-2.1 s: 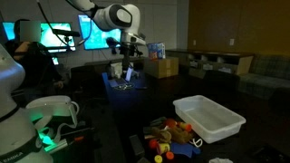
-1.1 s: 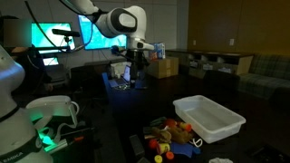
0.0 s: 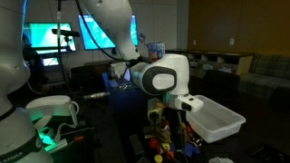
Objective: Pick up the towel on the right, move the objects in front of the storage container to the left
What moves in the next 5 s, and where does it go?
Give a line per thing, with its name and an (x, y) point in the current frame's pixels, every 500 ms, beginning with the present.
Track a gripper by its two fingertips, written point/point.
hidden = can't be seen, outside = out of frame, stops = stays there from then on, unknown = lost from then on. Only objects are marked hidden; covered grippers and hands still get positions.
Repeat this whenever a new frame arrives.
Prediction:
gripper: (178, 154)/(173, 139) outside/(196, 159) outside outside outside outside outside outside outside outside outside

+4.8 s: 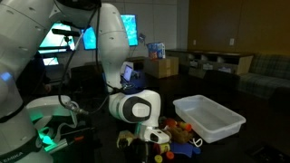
white towel: hidden hidden (138, 152) (134, 143) (132, 131) (132, 119) (133, 112) (135, 105) (137, 104) (152, 111) (163, 132)
yellow cap: (158, 159) hidden hidden (152, 148) stops
gripper: outside outside (131, 144)/(131, 142) (134, 133)/(134, 131) (135, 120)/(135, 119) (132, 108)/(132, 107) (135, 100)/(135, 99) (134, 94)/(134, 93) (132, 93)/(132, 91) (142, 94)/(143, 92) (173, 115)/(173, 113)

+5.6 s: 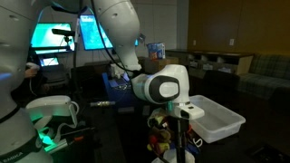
white towel: (175, 160) (170, 158) (161, 149) (150, 137) (142, 127) (137, 116) (137, 109) (138, 107) (141, 110) (161, 122) (180, 136)
brown plush toy: (172, 134) (172, 134) (171, 133) (170, 131) (169, 129) stops
blue sock: (182, 149) (182, 149) (179, 147) (173, 145) (168, 143) (164, 141) (164, 141) (164, 141) (164, 141) hidden (164, 141)
white ring: (197, 143) (197, 143) (195, 142) (192, 142) (189, 144) (186, 145) (186, 145) (186, 145) (186, 145) hidden hidden
yellow play dough tub: (163, 148) hidden hidden hidden hidden hidden hidden hidden hidden hidden (135, 109)
yellow cap: (150, 147) (150, 146) hidden hidden hidden hidden hidden hidden hidden hidden (133, 113)
small red toy fruit: (153, 140) (153, 140) hidden hidden hidden hidden hidden hidden hidden hidden (141, 107)
gripper: outside/(181, 161) (166, 160)/(165, 158) (150, 142)/(150, 141) (146, 128)/(146, 127) (140, 119)/(140, 118) (136, 108)/(136, 107) (137, 100)/(137, 99) (137, 96)/(136, 95) (137, 98)/(136, 97) (150, 106)/(150, 104) (173, 119)/(173, 117)

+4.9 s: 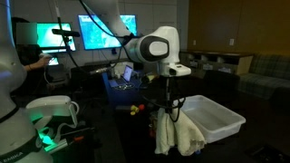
white towel: (179, 132) (184, 150) (184, 151) (174, 140) (163, 128) (154, 117) (148, 109) (147, 104) (150, 105) (160, 119) (174, 140)
brown plush toy: (168, 129) (168, 129) (167, 128) (162, 122) (155, 113) (149, 105) (147, 103) stops
blue sock: hidden (164, 141) (163, 140) (157, 132) (149, 123) (141, 114) hidden hidden (135, 110) stops
yellow play dough tub: (135, 109) (135, 109) (135, 109) (135, 109) (135, 108) (134, 107) (132, 104) stops
orange cap: (153, 134) (153, 134) (153, 134) (147, 131) hidden (144, 129) (144, 129) (144, 129) (144, 129) (144, 130) (144, 132)
small red toy fruit: (141, 107) (140, 106) (140, 106) (140, 106) (139, 106) (137, 104) stops
gripper: (170, 116)/(170, 114) (180, 136)/(180, 135) (177, 140)/(177, 139) (167, 129)/(167, 127) (156, 117)/(156, 116) (149, 107)/(149, 106) (145, 99)/(145, 98) (144, 92)/(144, 91) (148, 92)/(148, 90) (156, 101)/(157, 99) (172, 122)/(173, 121)

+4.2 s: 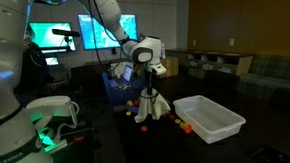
white towel: (152, 106) (166, 127) (178, 146) (178, 146) (179, 145) (179, 138) (171, 127) (164, 119) (158, 111) (157, 105) (158, 103)
gripper: (150, 94)/(151, 93) (163, 108)/(164, 106) (173, 132)/(174, 130) (172, 142)/(173, 140) (176, 136)/(177, 135) (176, 128)/(177, 126) (168, 117)/(169, 116) (162, 111)/(163, 110) (154, 104)/(155, 103) (153, 95)/(154, 94) (156, 92)/(156, 90)

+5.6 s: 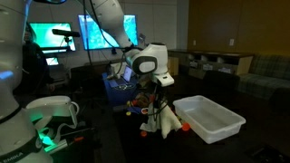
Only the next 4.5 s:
white towel: (162, 119) (172, 136) (182, 150) (184, 149) (185, 145) (182, 135) (173, 124) (165, 115) (161, 107) (162, 99)
gripper: (160, 107)/(160, 106) (175, 129)/(177, 126) (186, 139)/(188, 137) (185, 137)/(187, 136) (186, 135)/(188, 134) (182, 127)/(184, 126) (169, 116)/(170, 115) (161, 108)/(161, 107) (157, 99)/(158, 98) (161, 88)/(161, 87)

